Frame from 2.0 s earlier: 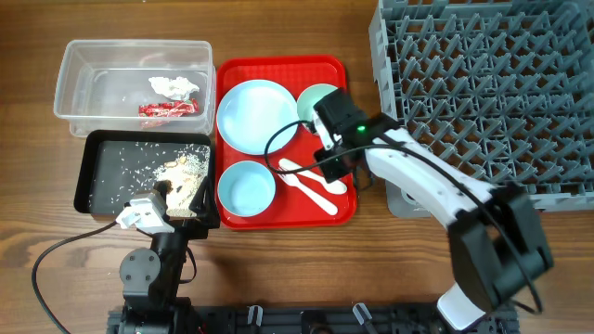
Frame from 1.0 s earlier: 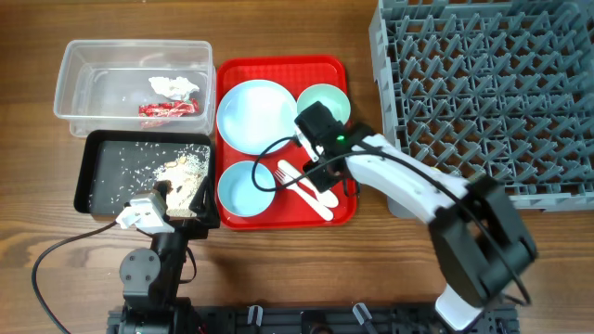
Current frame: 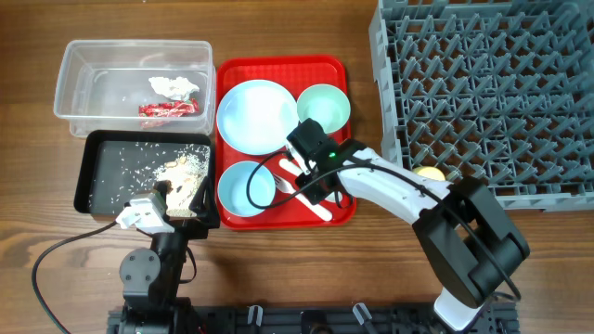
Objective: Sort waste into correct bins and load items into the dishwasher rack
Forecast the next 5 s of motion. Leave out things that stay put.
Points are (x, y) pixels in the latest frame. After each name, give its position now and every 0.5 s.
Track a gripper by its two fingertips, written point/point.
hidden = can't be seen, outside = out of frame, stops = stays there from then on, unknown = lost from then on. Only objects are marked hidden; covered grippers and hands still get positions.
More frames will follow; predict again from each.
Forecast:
white plastic spoon: (311, 184) (352, 154) (406, 116) hidden (398, 117) (398, 117) (398, 117) hidden hidden hidden hidden
white plastic fork: (303, 197) (303, 197) (303, 197) (303, 197) (303, 197) (303, 197) (315, 189) hidden hidden hidden hidden
robot's right gripper: (313, 187)/(320, 181) (322, 176)/(325, 174) (407, 110)/(411, 110) (368, 133)/(396, 128) (295, 198)/(315, 183) (304, 199)/(311, 193) (317, 191)/(320, 189) (402, 108)/(406, 108) (395, 122)/(417, 120) (333, 126)/(354, 126) (336, 123)/(352, 129)

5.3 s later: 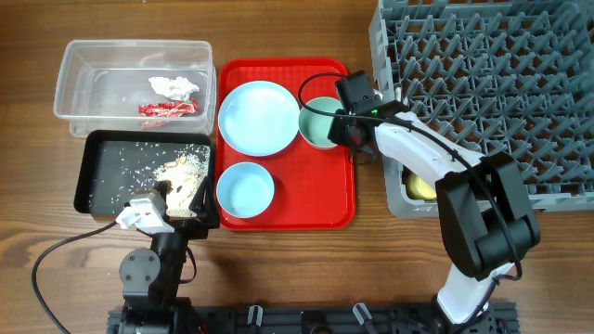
green bowl: (325, 122) (323, 130) (336, 113) hidden hidden (451, 110) (437, 123) (418, 139) stops
robot's right gripper: (343, 134)/(348, 136) (348, 138)/(349, 138) (366, 115)/(367, 115) (483, 97)/(483, 97) (478, 105)/(479, 105) (468, 108)/(469, 107) (435, 120)/(443, 115) (354, 140)/(386, 126) (284, 142)/(303, 140) (267, 191)/(286, 187) (275, 191)/(281, 190)

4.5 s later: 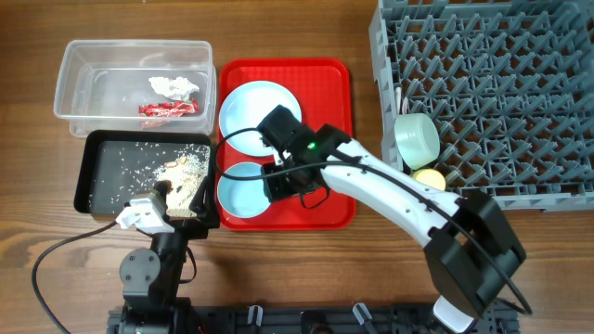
light blue bowl: (245, 190) (254, 192) (259, 193) hidden (460, 45) (431, 62) (418, 85) (412, 84) stops
light blue plate: (260, 118) (260, 118) (260, 118) (260, 118) (260, 118) (260, 118) (260, 118) (260, 118) (265, 127) (269, 136) (301, 121)
robot's right gripper: (267, 192)/(285, 188) (276, 191)/(280, 190) (325, 149)/(326, 149) (475, 43)/(475, 43) (474, 52)/(474, 52) (440, 65)/(441, 64) (386, 99)/(406, 87) (296, 122)/(318, 119) (287, 129)/(304, 131) (309, 146)/(309, 146) (327, 117)/(328, 117)

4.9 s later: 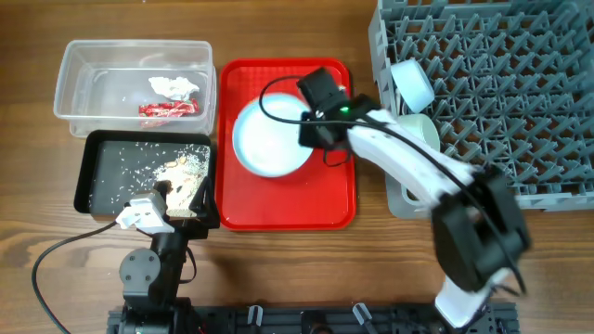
light blue plate: (275, 135) (407, 69) (497, 63) (479, 86) (470, 108) (474, 117) stops
robot's right gripper: (316, 134)/(316, 134) (465, 84)/(466, 84) (522, 74)/(523, 74) (502, 79)/(502, 79) (443, 82)/(459, 75) (366, 114)/(388, 103) (307, 153)/(355, 119) (351, 122)/(411, 95) (398, 156)/(454, 136) (412, 170)/(462, 160) (404, 175)/(449, 166)

